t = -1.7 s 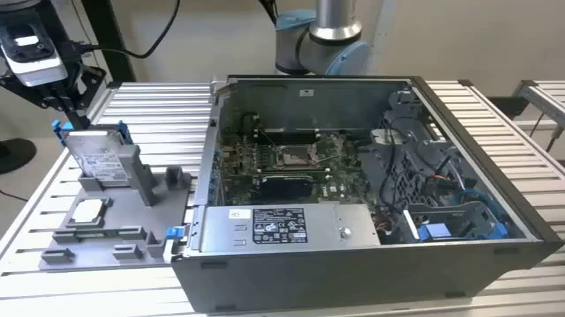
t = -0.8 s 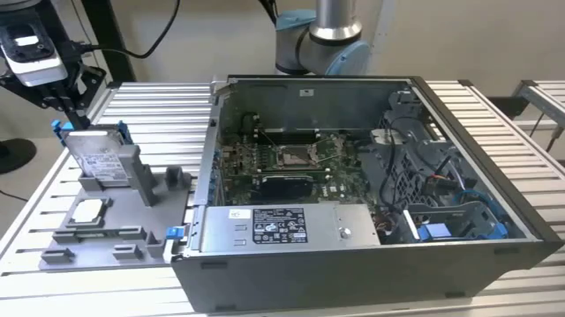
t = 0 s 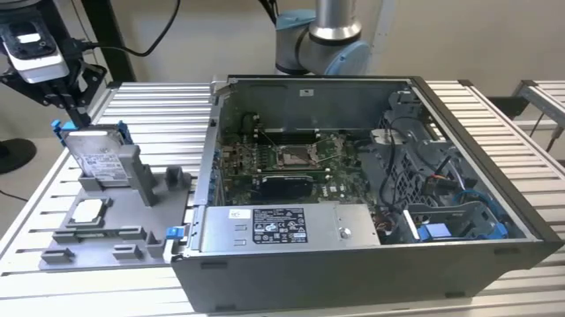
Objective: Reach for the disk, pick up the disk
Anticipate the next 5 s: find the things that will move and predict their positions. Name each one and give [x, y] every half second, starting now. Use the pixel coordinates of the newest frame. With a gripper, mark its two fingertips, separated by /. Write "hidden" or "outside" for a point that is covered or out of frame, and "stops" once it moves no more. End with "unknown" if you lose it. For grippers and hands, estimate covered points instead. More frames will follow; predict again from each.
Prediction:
gripper: [88, 127]/[88, 127] [85, 122]/[85, 122] [80, 118]/[80, 118] [73, 116]/[73, 116] [67, 116]/[67, 116] stops

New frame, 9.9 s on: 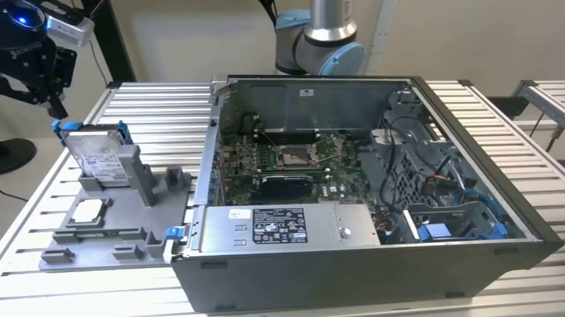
gripper: [61, 118]/[61, 118] [62, 118]/[62, 118] [64, 119]/[64, 119] [64, 119]/[64, 119] [65, 120]/[65, 120] [66, 120]/[66, 120] [66, 120]/[66, 120] [77, 98]/[46, 131] [77, 98]/[46, 132] [80, 102]/[50, 135] [83, 106]/[54, 140]

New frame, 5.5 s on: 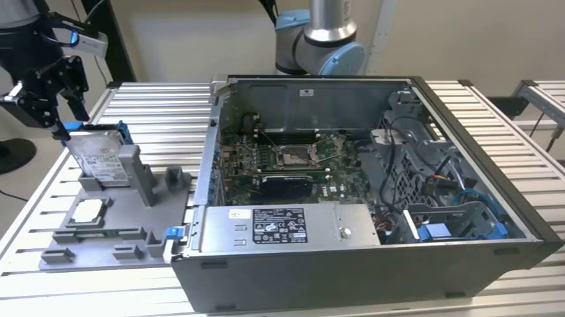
gripper: [86, 110]/[57, 144] [86, 114]/[58, 148] [88, 117]/[61, 151] [91, 120]/[65, 153] [93, 124]/[67, 157] [95, 128]/[70, 161] [97, 132]/[72, 165] [99, 135]/[75, 169] [100, 137]/[76, 171] [100, 137]/[76, 171] [92, 158]/[92, 158]

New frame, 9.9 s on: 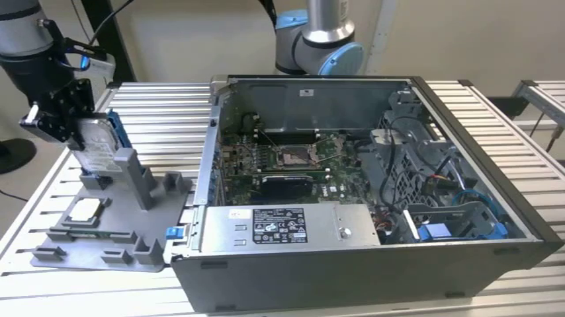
hard disk in blue caddy: [95, 144] [92, 135] [89, 126] [85, 117] [82, 109] [77, 98] [72, 88] [68, 78] [62, 66] [55, 54] [48, 40]
gripper: [85, 146]/[85, 146] [79, 136]/[79, 136] [74, 127]/[74, 127] [71, 122]/[71, 122] [65, 112]/[65, 112] [59, 101]/[59, 101] [53, 91]/[53, 91] [49, 82]/[49, 82] [43, 71]/[43, 71] [35, 56]/[35, 56] [26, 40]/[26, 40]

